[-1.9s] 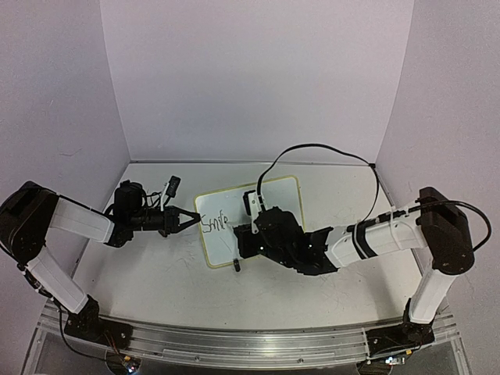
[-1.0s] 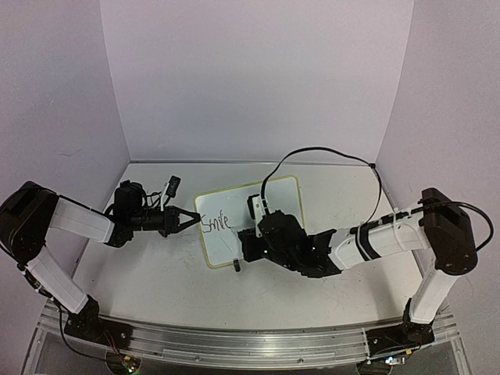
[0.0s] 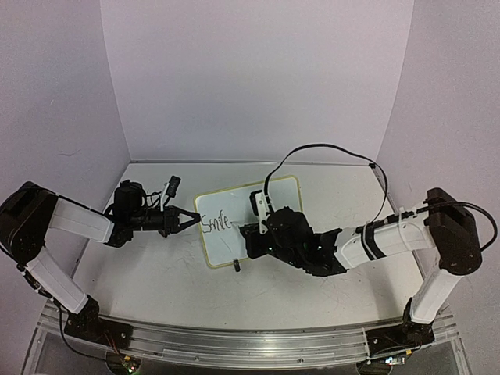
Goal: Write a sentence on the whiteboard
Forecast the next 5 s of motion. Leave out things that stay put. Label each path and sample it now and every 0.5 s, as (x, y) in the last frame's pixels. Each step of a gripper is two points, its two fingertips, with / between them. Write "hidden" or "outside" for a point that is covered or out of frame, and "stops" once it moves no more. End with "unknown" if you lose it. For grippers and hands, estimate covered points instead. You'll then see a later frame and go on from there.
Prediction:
whiteboard marker: (244, 230) (244, 231) (245, 233) (252, 220) (260, 214) (259, 222) (252, 227) (250, 224) stops
right gripper: (240, 230)/(243, 226) (240, 231)/(243, 228) (240, 233)/(243, 229) (247, 221)/(250, 217) (257, 214)/(260, 210) (254, 222)/(257, 218) (247, 227)/(251, 223) (246, 225)/(249, 221) stops

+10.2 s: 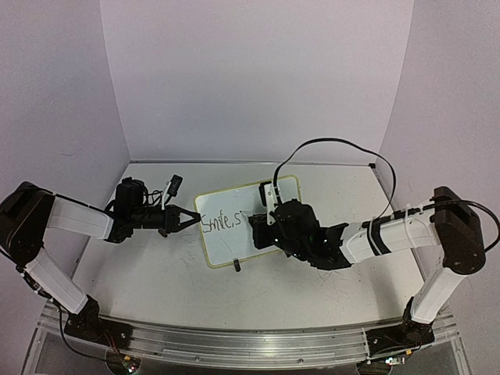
whiteboard marker: (252, 220) (252, 220) (253, 225) (255, 230) (256, 229) (254, 226) (252, 224) (255, 224) (260, 224) stops
right gripper: (248, 220)/(252, 216) (248, 220)/(252, 216) (249, 225)/(252, 221) (251, 230)/(254, 226) (252, 229)/(255, 225) (250, 225)/(253, 222) (247, 224)/(250, 220) (250, 224)/(254, 220) (255, 225)/(259, 221) stops

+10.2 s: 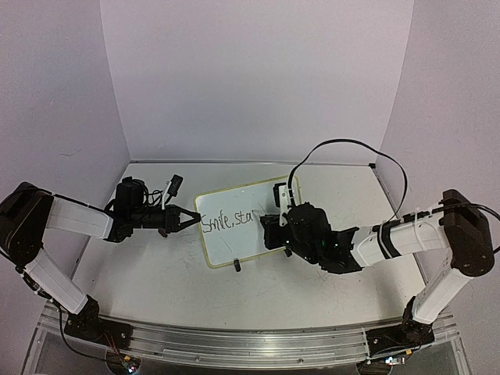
whiteboard marker: (264, 220) (264, 222) (264, 227) (265, 225) (266, 221) (266, 220) (267, 229) (268, 231) (274, 225) (275, 223) (273, 220)
right gripper: (260, 220)/(263, 216) (260, 222)/(263, 218) (260, 227)/(263, 223) (261, 225)/(264, 221) (262, 221)/(266, 217) (262, 220)/(265, 216) (263, 229)/(266, 225) (264, 232)/(268, 228) (270, 225)/(273, 221) (271, 224)/(274, 220) (270, 220)/(273, 216)

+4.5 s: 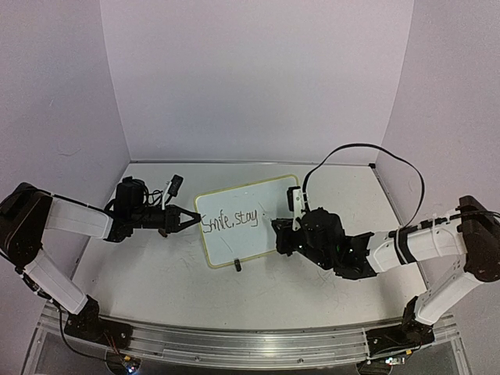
whiteboard marker: (275, 223) (273, 220) (273, 215) (273, 212) (273, 210) (274, 213) (275, 221) (275, 227) (275, 223) stops
right gripper: (271, 223)/(274, 220) (270, 220)/(273, 216) (270, 216)/(273, 212) (270, 212)/(273, 208) (270, 211)/(273, 206) (270, 214)/(274, 210) (271, 222)/(274, 218) (271, 227)/(274, 223) (271, 224)/(274, 220) (272, 220)/(275, 216) (272, 220)/(275, 216)

